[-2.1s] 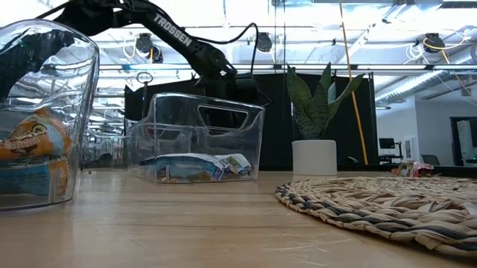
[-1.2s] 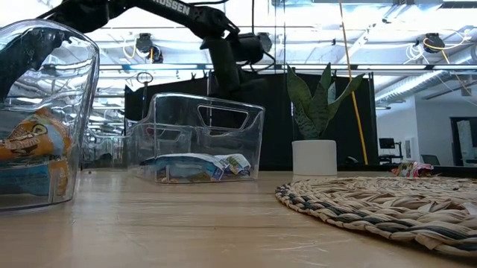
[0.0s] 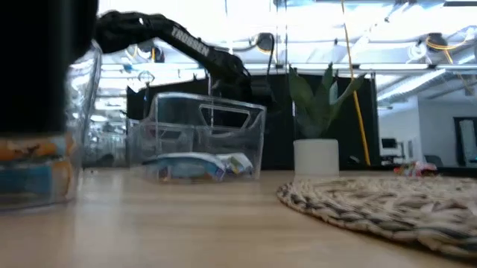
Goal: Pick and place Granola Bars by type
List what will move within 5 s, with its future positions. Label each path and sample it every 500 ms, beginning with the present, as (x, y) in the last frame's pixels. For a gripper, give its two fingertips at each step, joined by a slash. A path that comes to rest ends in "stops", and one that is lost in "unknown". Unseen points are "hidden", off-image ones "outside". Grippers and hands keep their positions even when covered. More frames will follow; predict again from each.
orange granola bar: hidden hidden (212, 51) hidden (25, 55) (4, 146) (0, 158) stops
orange and blue granola bar: (31, 137) (31, 137) (31, 137) (31, 137) (30, 142) (29, 160) (30, 173) stops
robot's left gripper: (227, 169)/(243, 171) (222, 151)/(223, 151) (212, 52)/(212, 51) outside outside outside (139, 21)/outside (220, 91)/(220, 95) (229, 137)/(227, 146) (239, 121)/(240, 130) (242, 140)/(243, 152)

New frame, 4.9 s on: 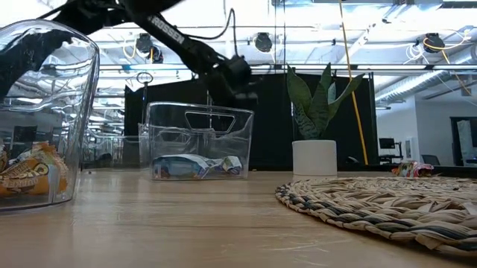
robot's left gripper: (243, 133)/(246, 144) (233, 151)/(231, 161) (236, 153)/(233, 161) (232, 150)/(232, 158) (222, 158)/(221, 165) (225, 159)/(223, 166) (227, 162)/(227, 162) (224, 156)/(224, 156) (222, 132)/(222, 132) (191, 68)/(191, 68) (140, 29)/(140, 29)

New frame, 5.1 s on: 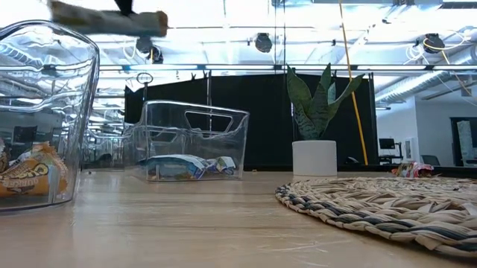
orange granola bar: (109, 21) (25, 54) (3, 97) (5, 119) (8, 141) (9, 150) stops
robot's left gripper: (125, 18)/(125, 18) outside outside outside outside outside outside (99, 12)/outside outside outside outside
robot's right gripper: outside outside (411, 37)/(384, 52) (444, 130)/(402, 131) (449, 158)/(409, 157) (432, 159)/(396, 157) (425, 175)/(401, 172) (410, 114)/(409, 114) outside outside outside

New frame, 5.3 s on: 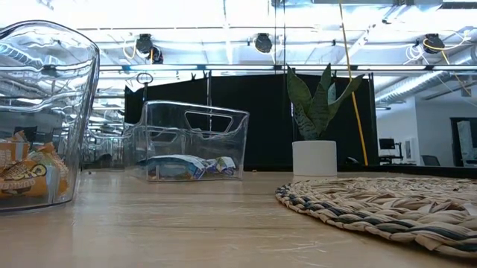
robot's left gripper: outside (199, 56)/(199, 56) (176, 110)/(176, 110) (171, 141)/(175, 140) (170, 123)/(183, 118) (183, 29)/(187, 4) outside outside outside outside outside

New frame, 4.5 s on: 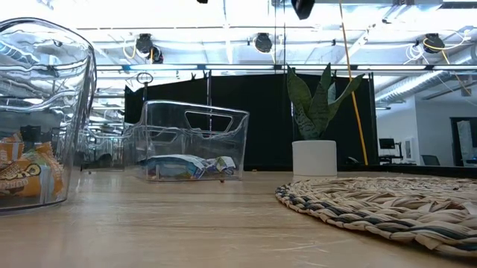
red and blue granola bar: hidden hidden (125, 93) (118, 132) (114, 162) stops
robot's left gripper: outside outside (151, 63)/(151, 63) (137, 128)/(137, 128) (133, 138)/(142, 141) (183, 64)/(187, 36) outside outside outside outside outside

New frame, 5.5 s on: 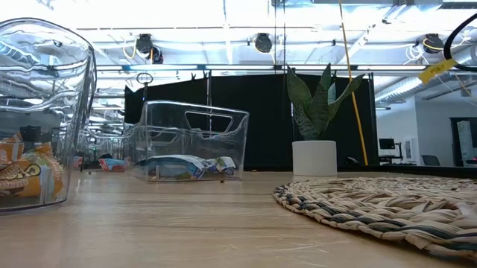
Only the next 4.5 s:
pink granola bar: hidden hidden hidden hidden hidden hidden hidden (148, 77) (157, 115) hidden
robot's left gripper: outside outside outside outside outside outside outside (168, 55)/(168, 55) (162, 122)/(163, 122) (160, 133)/(164, 132)

